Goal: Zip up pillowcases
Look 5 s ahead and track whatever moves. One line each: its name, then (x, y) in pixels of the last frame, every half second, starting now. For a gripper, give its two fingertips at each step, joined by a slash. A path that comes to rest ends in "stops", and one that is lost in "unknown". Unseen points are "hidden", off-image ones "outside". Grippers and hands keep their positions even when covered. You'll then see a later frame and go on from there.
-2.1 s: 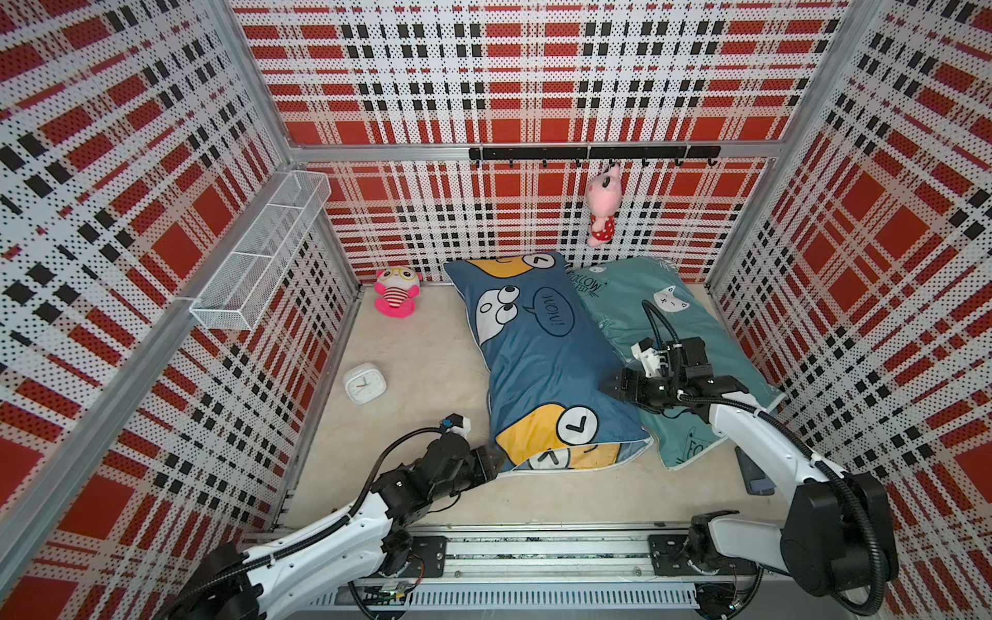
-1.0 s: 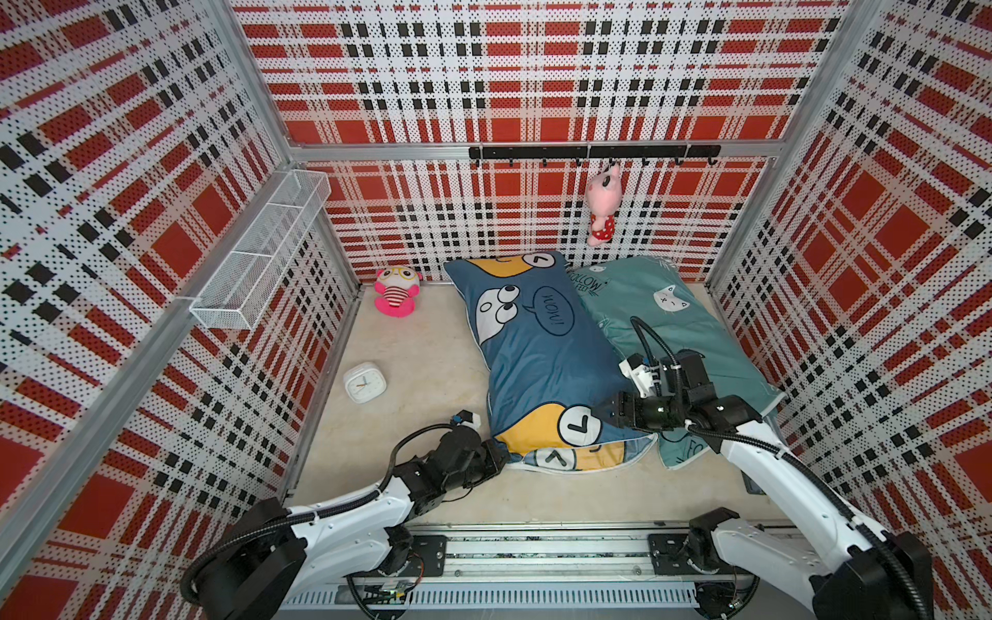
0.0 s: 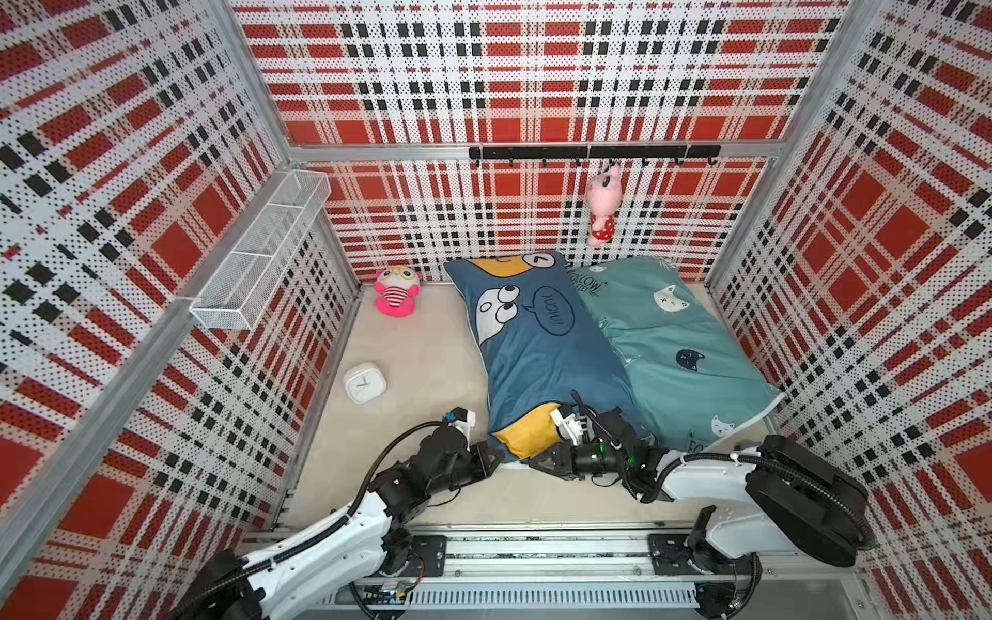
blue cartoon pillow: (549, 360) (547, 360) (547, 360) (547, 360) (547, 360) (547, 360) (547, 360) (546, 358) (542, 357) (533, 355) (523, 353)
robot's left gripper: (503, 455)/(503, 455) (501, 458)/(502, 458) (501, 458)/(502, 458) (501, 458)/(502, 458) (501, 458)/(502, 458) (502, 458)/(503, 457) (502, 458)/(503, 458) (493, 452)/(493, 452) (485, 445)/(486, 445) (466, 434)/(467, 433) (445, 409)/(446, 409)
robot's right gripper: (529, 465)/(531, 466) (519, 459)/(523, 460) (518, 462)/(521, 463) (514, 466)/(518, 467) (515, 468)/(518, 468) (515, 467)/(518, 468) (518, 468)/(518, 468) (525, 465)/(526, 465) (537, 461)/(538, 461) (552, 457)/(553, 457) (577, 452)/(578, 452)

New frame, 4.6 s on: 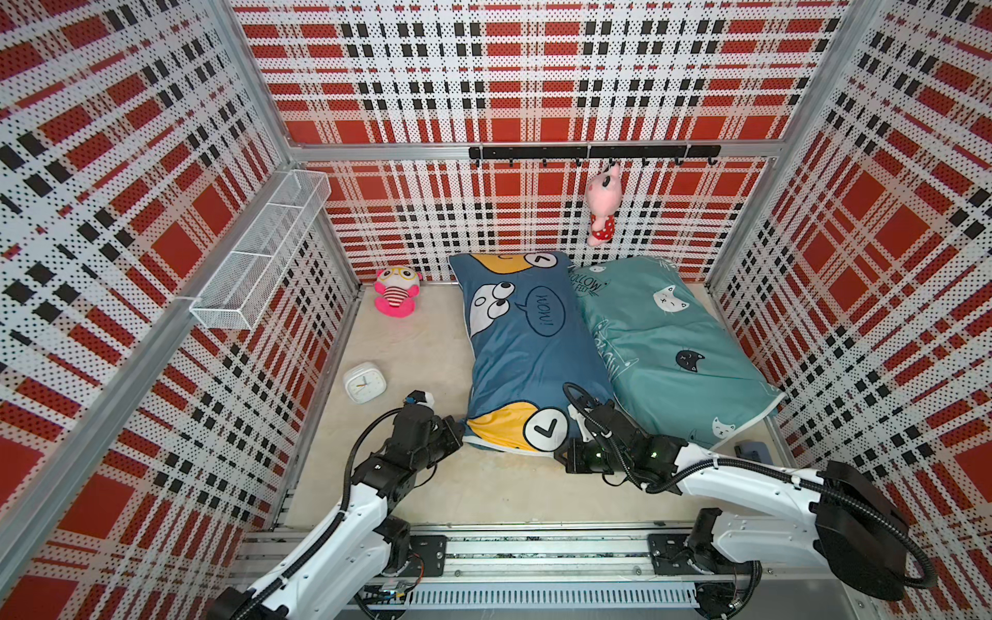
blue cartoon pillow: (530, 355) (521, 352) (519, 354) (518, 355) (518, 355) (518, 355) (481, 353) (466, 352) stops
teal cat-print pillow: (670, 357) (670, 357) (670, 357) (670, 357) (670, 357) (661, 360) (608, 365) (588, 367) stops
robot's left gripper: (462, 428)/(463, 427) (442, 408)/(443, 407) (436, 406)/(437, 406) (415, 379)/(444, 364) (417, 367)/(453, 352) (410, 366)/(445, 350) (399, 364)/(432, 347) (362, 374)/(397, 352) (360, 383)/(396, 365) (373, 365)/(412, 353) (372, 364)/(411, 352)
robot's right gripper: (556, 455)/(557, 455) (584, 449)/(585, 450) (600, 458)/(601, 458) (611, 386)/(647, 395) (694, 313)/(726, 333) (672, 330)/(700, 347) (605, 339)/(632, 348) (657, 349)/(693, 359) (657, 361)/(696, 368) stops

